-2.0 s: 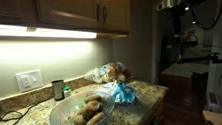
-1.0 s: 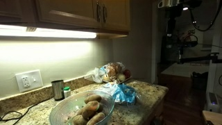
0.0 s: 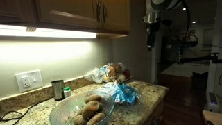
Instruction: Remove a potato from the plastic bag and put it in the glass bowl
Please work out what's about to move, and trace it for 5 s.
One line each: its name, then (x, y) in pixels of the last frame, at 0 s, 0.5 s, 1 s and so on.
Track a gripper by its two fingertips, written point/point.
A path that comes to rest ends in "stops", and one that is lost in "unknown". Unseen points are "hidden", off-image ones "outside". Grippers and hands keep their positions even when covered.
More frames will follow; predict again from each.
gripper: (152, 47)/(149, 51) (148, 50)/(146, 53) (148, 53)/(146, 56) (143, 64)/(141, 66) (138, 73)/(137, 76) (137, 81)/(136, 85) (136, 82)/(135, 86) (135, 80)/(132, 85) (136, 83)/(132, 88) (135, 84)/(131, 90) (134, 84)/(129, 90)

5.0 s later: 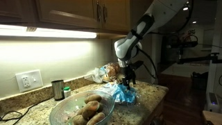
gripper: (134, 84)/(129, 90) (133, 84)/(128, 89) (132, 84)/(127, 89) (131, 86)/(126, 91) (130, 86)/(125, 91) (128, 85)/(122, 90) (127, 87)/(121, 92) (126, 88)/(120, 93) (125, 90)/(119, 94) (124, 90)/(119, 94) (123, 91)/(119, 94)

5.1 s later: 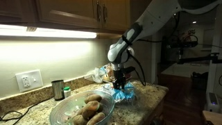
brown potato: hidden hidden hidden (125, 91) (127, 91) (131, 91) stops
gripper: (123, 91)/(119, 94) (123, 91)/(119, 94) (124, 90)/(120, 93) (126, 91)/(122, 93) (128, 91)/(124, 94) (131, 90)/(127, 93) (132, 89)/(129, 93) (132, 86)/(128, 91) (134, 87)/(131, 93) (137, 88)/(133, 94) (136, 87)/(133, 93)

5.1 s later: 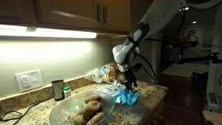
brown potato: (133, 92) (133, 92) (133, 92) (133, 92) (133, 92) (133, 91) (133, 89) (132, 84) (128, 78) (125, 75) (122, 74)
gripper: (136, 87)/(133, 93) (135, 88)/(131, 94) (135, 88)/(131, 94) (135, 90)/(132, 95) (134, 91)/(132, 95) (134, 90)/(131, 94) (133, 88)/(131, 93) (133, 83)/(131, 87) (130, 78)/(129, 82) (127, 74)/(126, 78) (122, 73)/(121, 77)

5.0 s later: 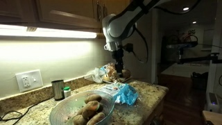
brown potato: (122, 74) (114, 72) (107, 71) (101, 75) (93, 81) (89, 85) (87, 89) (84, 95) (79, 102) (78, 104) (77, 104)
gripper: (122, 73)/(121, 77) (114, 70)/(114, 75) (108, 69)/(109, 73) (102, 73)/(104, 77) (94, 79)/(96, 84) (89, 84)/(92, 88) (87, 87)/(90, 91) (86, 92)/(90, 95) (86, 91)/(90, 95) (90, 83)/(94, 88) (97, 81)/(100, 86)

